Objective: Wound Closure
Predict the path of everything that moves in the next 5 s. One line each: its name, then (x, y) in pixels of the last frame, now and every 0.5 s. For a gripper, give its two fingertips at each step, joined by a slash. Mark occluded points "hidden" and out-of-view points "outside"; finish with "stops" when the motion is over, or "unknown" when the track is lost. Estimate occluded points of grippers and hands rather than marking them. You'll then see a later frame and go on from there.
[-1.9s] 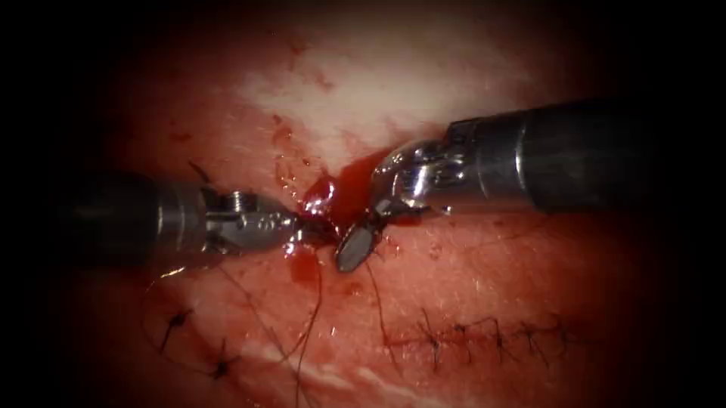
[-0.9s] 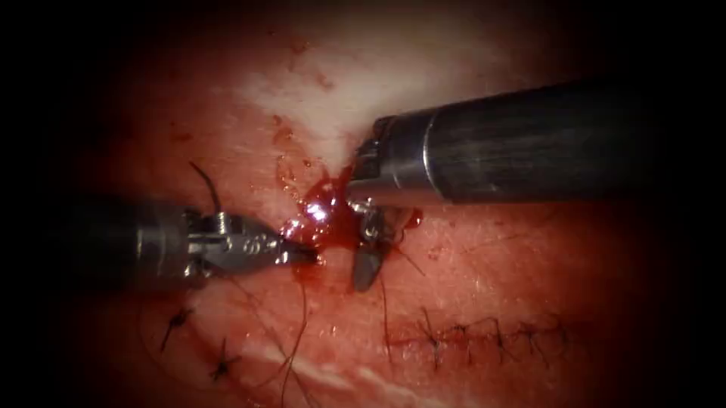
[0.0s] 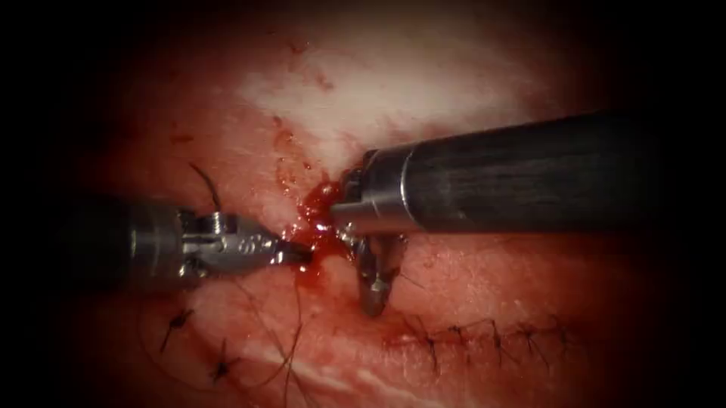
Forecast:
thin black suture thread: (296, 334) (294, 333) (294, 327) (295, 317) (299, 312) (303, 312) (304, 312) (305, 312) (286, 310) (254, 306) (248, 289)
left gripper: (312, 253)/(311, 260) (314, 275)/(312, 282) (310, 313)/(309, 319) (302, 359)/(302, 366) (306, 383)/(305, 390) (309, 399)/(307, 406) (306, 403)/(305, 406) (303, 406)/(303, 406) (290, 364)/(290, 367) (271, 291)/(271, 299) (271, 214)/(271, 222)
right gripper: (371, 316)/(377, 304) (337, 247)/(343, 245) (326, 197)/(331, 201) (330, 162)/(335, 167) (312, 134)/(318, 138) (314, 120)/(320, 124) (316, 114)/(321, 117) (317, 107)/(323, 110) (352, 86)/(354, 111) (408, 56)/(405, 116) (446, 77)/(427, 135)

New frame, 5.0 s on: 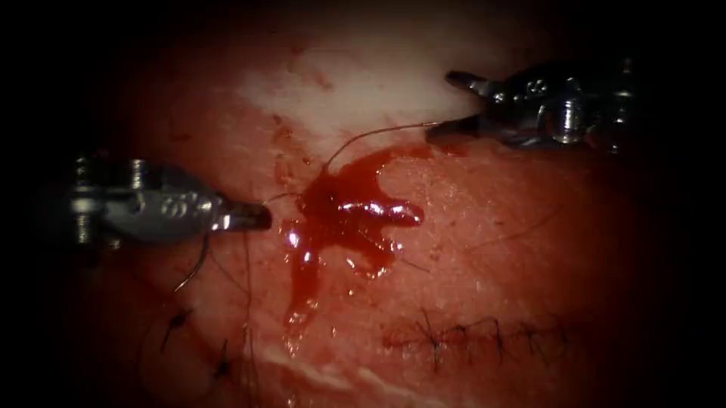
thin black suture thread: (248, 289) (253, 289) (263, 295) (254, 289) (258, 289) (256, 289) (247, 266) (241, 250) (234, 233) (240, 223) (244, 206)
left gripper: (271, 214)/(271, 222) (281, 229)/(281, 236) (297, 231)/(297, 238) (285, 218)/(285, 224) (289, 221)/(289, 228) (289, 227)/(289, 233) (264, 190)/(279, 299) (252, 205)/(260, 268) (240, 220)/(241, 237) (248, 213)/(248, 221) (281, 184)/(281, 192)
right gripper: (446, 77)/(427, 135) (399, 122)/(371, 204) (457, 119)/(429, 218) (348, 161)/(331, 235) (328, 164)/(318, 237) (292, 206)/(292, 215) (335, 175)/(335, 184) (355, 179)/(353, 217) (376, 184)/(372, 250) (372, 164)/(371, 195) (326, 196)/(326, 205)

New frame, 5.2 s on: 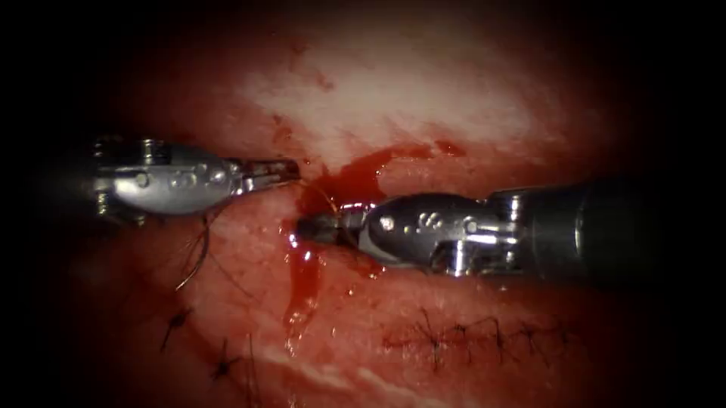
thin black suture thread: (244, 198) (241, 229) (249, 252) (248, 272) (245, 277) (242, 286) (242, 291) (242, 295) (241, 299) (241, 294) (258, 259)
left gripper: (298, 168)/(298, 176) (309, 192)/(309, 199) (312, 220)/(312, 228) (311, 240)/(311, 247) (304, 245)/(304, 252) (296, 257)/(296, 264) (294, 263)/(294, 270) (290, 269)/(290, 275) (290, 272)/(290, 278) (290, 265)/(290, 272) (292, 214)/(292, 220)
right gripper: (297, 224)/(297, 232) (267, 219)/(267, 228) (268, 180)/(257, 203) (266, 149)/(243, 200) (232, 157)/(217, 218) (205, 175)/(198, 230) (201, 193)/(197, 236) (203, 198)/(202, 244) (209, 220)/(210, 245) (230, 230)/(230, 240) (261, 235)/(261, 245)

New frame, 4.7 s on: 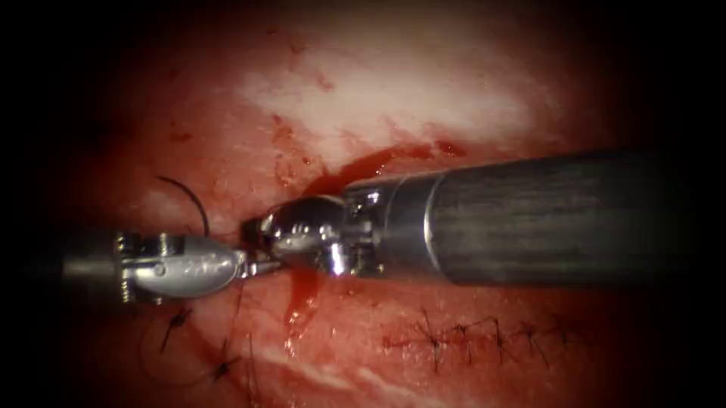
curved suture needle: (197, 227) (188, 215) (179, 204) (169, 195) (156, 194) (144, 194) (135, 194) (134, 195) (137, 195) stops
thin black suture thread: (242, 289) (270, 238) (298, 188) (320, 148) (320, 152) (321, 156) (319, 164) (314, 176) (317, 171) (320, 166) (321, 163)
left gripper: (288, 261)/(288, 267) (295, 183)/(295, 189) (302, 104)/(302, 110) (307, 42)/(307, 48) outside outside outside (313, 0)/(313, 2) outside outside outside
right gripper: (242, 227)/(242, 237) (274, 241)/(274, 250) (306, 255)/(306, 264) (328, 269)/(328, 277) (313, 283)/(313, 291) (297, 297)/(297, 305) (302, 300)/(299, 322) (338, 287)/(324, 346) (376, 211)/(357, 275) (415, 136)/(389, 204) (400, 115)/(372, 182)

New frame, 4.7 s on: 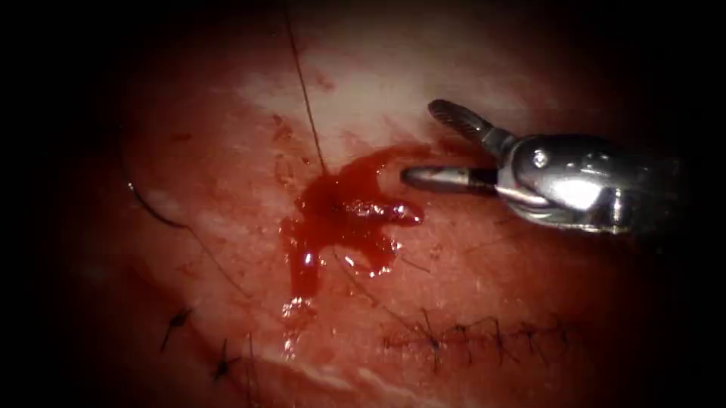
curved suture needle: (141, 195) (141, 193) (142, 191) (143, 189) (146, 186) (149, 184) (149, 182) (150, 181) (151, 180) (161, 173) (162, 181)
thin black suture thread: (321, 164) (321, 162) (321, 160) (344, 161) (382, 166) (420, 170) (415, 179) (410, 189) (405, 198) (323, 232) (329, 227)
left gripper: outside outside outside outside outside (312, 0)/(323, 0) (311, 5)/(331, 46) (310, 9)/(338, 92) (309, 14)/(346, 138) (242, 247)/(231, 385) (323, 203)/(314, 325)
right gripper: (430, 105)/(402, 176) (380, 121)/(353, 186) (331, 138)/(304, 196) (302, 152)/(282, 197) (288, 164)/(278, 191) (273, 177)/(273, 185) (385, 153)/(378, 173) (496, 128)/(483, 162) (607, 104)/(588, 151) (581, 105)/(557, 156) (533, 113)/(507, 169)

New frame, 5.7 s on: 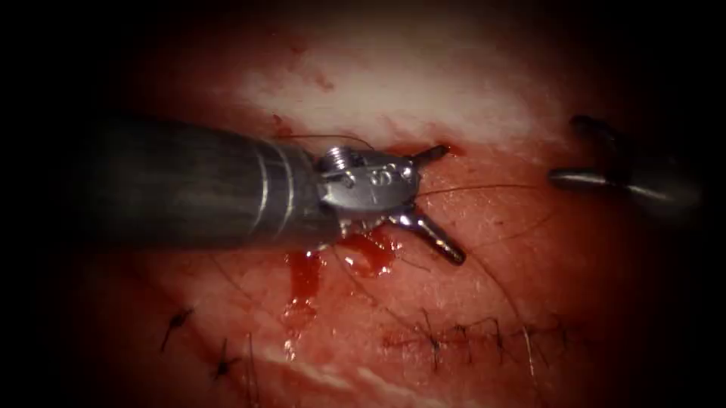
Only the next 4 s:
curved suture needle: (170, 185) (159, 190) (156, 191) (154, 192) (152, 195) (152, 202) (153, 212) (155, 211) (162, 210)
thin black suture thread: (391, 210) (397, 206) (387, 210) (376, 215) (361, 215) (368, 211) (393, 206) stops
left gripper: (447, 148)/(462, 261) (432, 138)/(448, 247) (411, 130)/(426, 247) (389, 122)/(405, 247) (405, 84)/(419, 220) (434, 77)/(449, 207) (465, 117)/(484, 222) (495, 140)/(510, 225) (513, 143)/(524, 210)
right gripper: (572, 121)/(549, 177) (535, 230)/(516, 292) (492, 265)/(481, 303) (448, 300)/(446, 314) (390, 323)/(379, 363) (397, 324)/(379, 395) (467, 323)/(450, 396) (469, 352)/(455, 406) (448, 355)/(437, 406)

